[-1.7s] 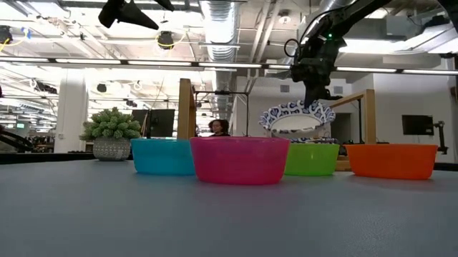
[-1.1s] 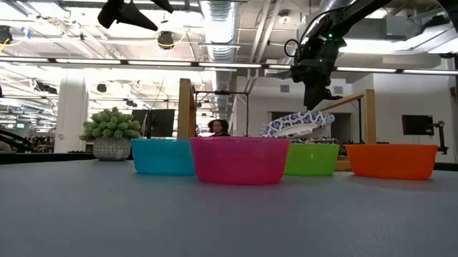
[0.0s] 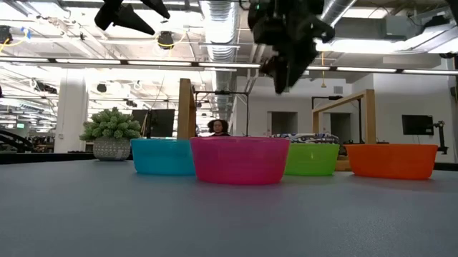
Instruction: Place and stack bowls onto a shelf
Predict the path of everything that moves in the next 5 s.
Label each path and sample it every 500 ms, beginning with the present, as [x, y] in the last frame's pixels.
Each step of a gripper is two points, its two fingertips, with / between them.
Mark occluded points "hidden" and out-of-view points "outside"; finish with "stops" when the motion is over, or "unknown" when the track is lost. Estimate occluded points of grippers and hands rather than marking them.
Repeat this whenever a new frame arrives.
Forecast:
green bowl: [308, 159] [308, 159] [308, 159] [308, 159] [287, 142] [253, 113] [227, 112] hidden hidden hidden hidden
robot's left gripper: [155, 32]/[169, 17] [154, 34]/[168, 20] [154, 35]/[168, 20] [154, 35]/[168, 20] [154, 35]/[168, 20] [154, 35]/[168, 20] [152, 36]/[166, 22] [149, 40]/[164, 26] stops
robot's right gripper: [289, 87]/[278, 94] [286, 125]/[276, 129] [282, 142]/[274, 144] [292, 154]/[284, 155] [288, 155]/[288, 155] [252, 103]/[251, 103] [226, 111]/[226, 111] [228, 139]/[228, 139] [228, 143]/[228, 143] [248, 116]/[252, 120] [318, 84]/[321, 91]

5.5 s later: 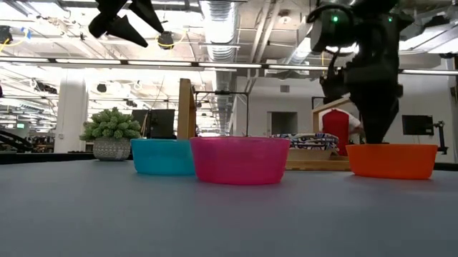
orange bowl: [391, 161] [391, 161] [392, 158] [392, 162] [380, 143] [369, 124] [357, 104] [259, 81] [228, 110] [228, 123] [227, 127]
robot's left gripper: [149, 45]/[163, 32] [149, 46]/[164, 33] [149, 47]/[163, 33] [149, 47]/[163, 33] [149, 46]/[163, 34] [149, 47]/[163, 34] [148, 48]/[162, 35] [147, 48]/[162, 36] [144, 50]/[158, 40] stops
robot's right gripper: [369, 145]/[373, 147] [375, 136]/[378, 140] [394, 160]/[392, 161] [392, 149]/[390, 151] [401, 105]/[389, 121] [422, 171]/[407, 172] [363, 92]/[362, 92] [256, 76]/[256, 77] [233, 116]/[233, 116] [234, 124]/[233, 124] [233, 124]/[232, 124]

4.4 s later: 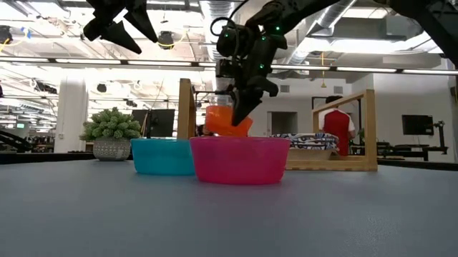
orange bowl: [228, 122] [228, 126] [227, 130] [226, 133] hidden hidden hidden hidden hidden hidden hidden
turquoise bowl: [170, 157] [170, 157] [170, 157] [170, 157] [170, 157] [170, 157] [170, 157] [170, 157] [175, 156] [188, 133] [210, 101]
robot's right gripper: [233, 124]/[233, 124] [232, 124]/[231, 124] [233, 124]/[232, 124] [236, 121]/[233, 120] [227, 113]/[227, 113] [226, 118]/[226, 118] [225, 109]/[222, 110] [220, 122]/[212, 121] [219, 159]/[204, 156] [210, 144]/[209, 143] [237, 93]/[236, 93]

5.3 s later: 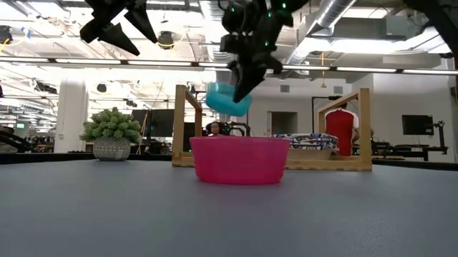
turquoise bowl: [228, 99] [232, 130] hidden hidden hidden hidden hidden hidden [234, 145] stops
pink bowl: [240, 160] [240, 160] [240, 160] [240, 160] [240, 160] [241, 160] [242, 160] [242, 139] [239, 105] [235, 100] [235, 116]
robot's left gripper: [141, 54]/[157, 42] [140, 54]/[155, 43] [139, 55]/[154, 44] [138, 56]/[154, 45] [135, 59]/[150, 49] stops
robot's right gripper: [234, 101]/[234, 101] [238, 133]/[238, 133] [238, 131]/[235, 130] [253, 83]/[251, 94] [248, 99]/[249, 112] [246, 125]/[249, 132] [251, 152]/[256, 154] [254, 149]/[254, 150] [238, 97]/[238, 97] [242, 99]/[242, 99] [240, 112]/[240, 112]

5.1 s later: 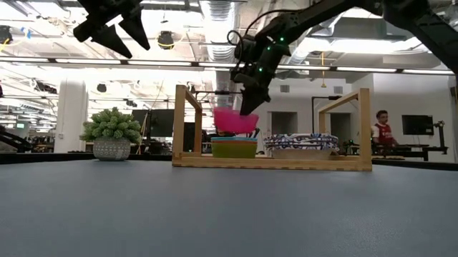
pink bowl: [235, 121] [236, 131] [237, 141] stops
robot's left gripper: [134, 57]/[150, 49] [133, 57]/[150, 48] [134, 57]/[150, 49] [143, 52]/[157, 42] [145, 36]/[158, 27] [135, 6]/outside [114, 2]/outside [119, 33]/[113, 8] [115, 58]/[109, 32] [121, 77]/[115, 52] [121, 75]/[114, 50]
robot's right gripper: [241, 116]/[241, 116] [241, 128]/[241, 128] [240, 130]/[241, 131] [235, 79]/[236, 81] outside/[272, 3] outside outside outside [377, 20]/[373, 26] [365, 48]/[362, 53] [364, 63]/[361, 68]

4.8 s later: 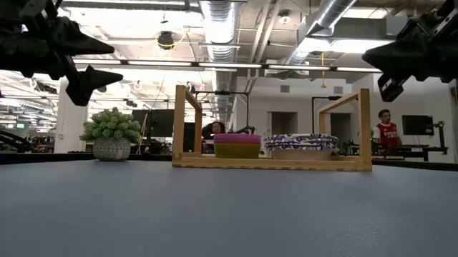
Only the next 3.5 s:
robot's right gripper: [364, 54]/[361, 59] [364, 63]/[361, 68] stops

